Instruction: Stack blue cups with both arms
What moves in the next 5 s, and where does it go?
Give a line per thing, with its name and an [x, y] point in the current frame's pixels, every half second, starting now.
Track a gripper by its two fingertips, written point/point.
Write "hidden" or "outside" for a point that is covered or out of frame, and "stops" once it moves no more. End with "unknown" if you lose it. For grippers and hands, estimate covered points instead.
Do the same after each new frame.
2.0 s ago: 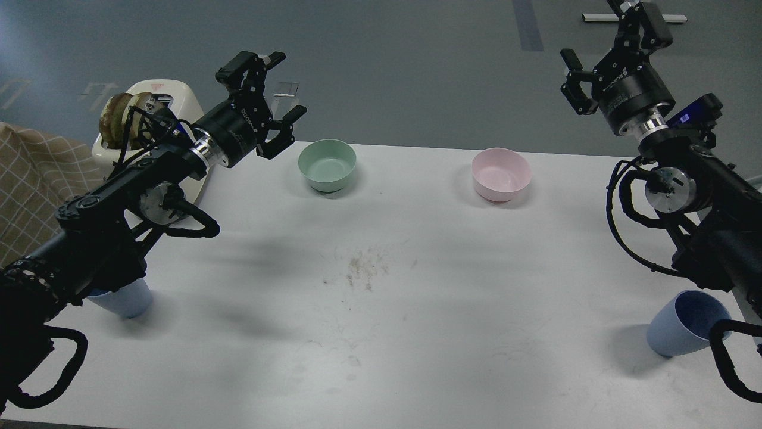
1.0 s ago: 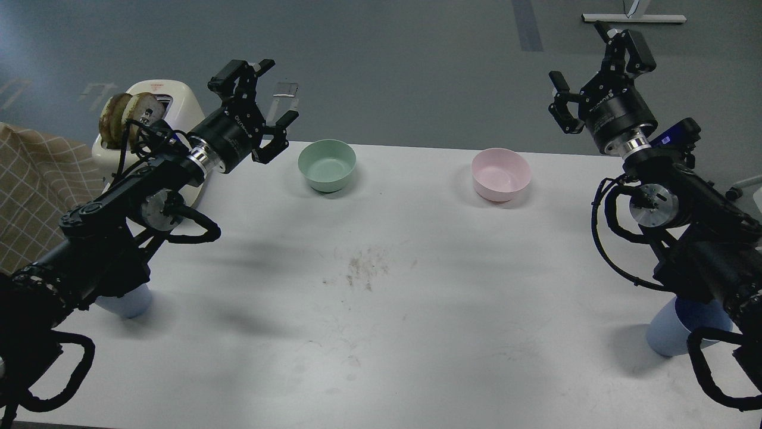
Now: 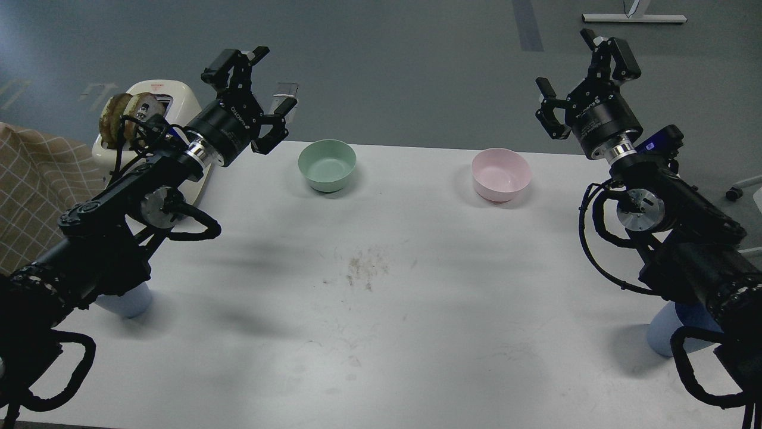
blue cup: [114, 285] [114, 285] [114, 285] [114, 285] [114, 285] [114, 285] [114, 285] [114, 285] [114, 285] [112, 283] [154, 186]
robot's left gripper: [265, 51]/[292, 98] [268, 54]/[295, 100] [272, 53]/[298, 100] [266, 40]/[287, 90] [184, 45]/[176, 83] [78, 177]/[32, 175] [79, 247]/[33, 241] [96, 267]/[52, 261] [94, 276]/[93, 275] [88, 273]/[88, 273] [117, 177]/[117, 177]
robot's right gripper: [585, 31]/[542, 75] [585, 31]/[542, 75] [584, 31]/[542, 76] [587, 30]/[544, 74] [591, 28]/[547, 72] [581, 30]/[539, 74] [579, 34]/[537, 78] [580, 35]/[537, 79] [580, 38]/[538, 82] [577, 42]/[536, 86] outside/[541, 37]

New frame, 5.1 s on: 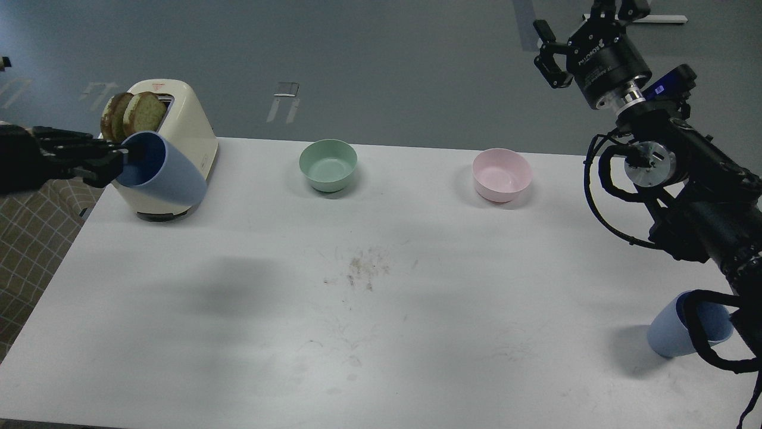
blue cup: [162, 168] [301, 195] [401, 238] [404, 249] [403, 257] stops
robot's left gripper: [131, 159]/[131, 159] [297, 162]/[297, 162] [396, 214]/[396, 214] [400, 235]/[400, 235] [408, 256]/[395, 226] [404, 202]/[380, 167] outside/[302, 17] outside/[282, 26] outside/[318, 46] [317, 18]/[317, 66] [311, 27]/[313, 75]
robot's right gripper: outside/[540, 22] outside outside outside outside outside outside [704, 115]/[729, 139] [757, 232]/outside [748, 284]/outside [707, 305]/[746, 312]

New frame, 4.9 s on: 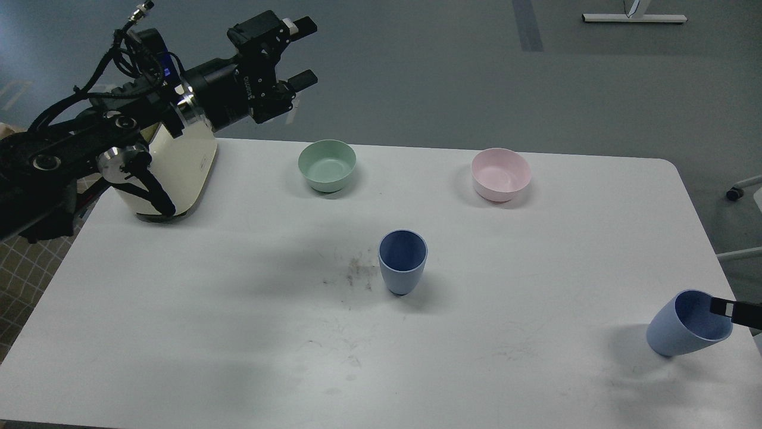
blue cup: [688, 323] [688, 323] [681, 321] [651, 212] [584, 132] [465, 188] [426, 216] [414, 228] [409, 236] [404, 243] [398, 243]
robot's left gripper: [311, 25]/[313, 74] [309, 31]/[312, 78] [304, 34]/[307, 82] [306, 33]/[308, 81] [303, 32]/[306, 80] [302, 32]/[305, 79] [300, 32]/[303, 80] [299, 32]/[303, 79] [298, 31]/[301, 78] [293, 29]/[297, 77] [280, 19]/[286, 68]
robot's right gripper: [711, 303]/[752, 309] [698, 316]/[713, 319] [703, 318]/[703, 318] [698, 217]/[698, 217] [600, 116]/[600, 116] [477, 170]/[477, 170] [434, 201]/[434, 201] [421, 211]/[421, 211] [412, 223]/[423, 209] [399, 202]/[428, 171] [416, 70]/[460, 59]

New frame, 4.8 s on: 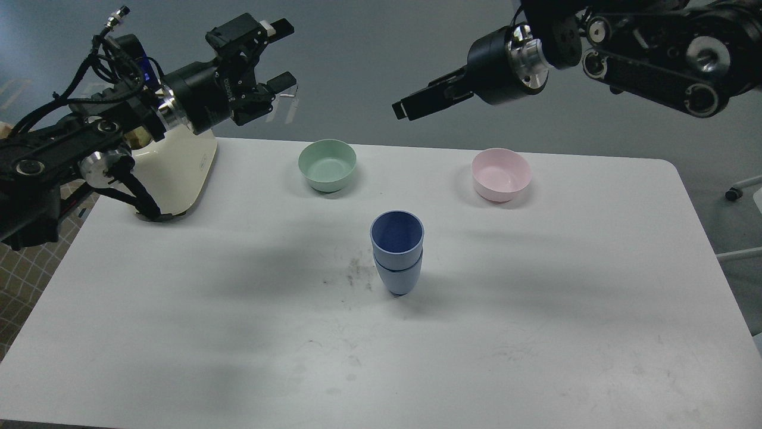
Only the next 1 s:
robot's left gripper: [289, 27]/[292, 76] [248, 11]/[260, 60] [247, 32]/[266, 79]
robot's right gripper: [397, 119]/[439, 98] outside/[514, 4] outside/[533, 38]

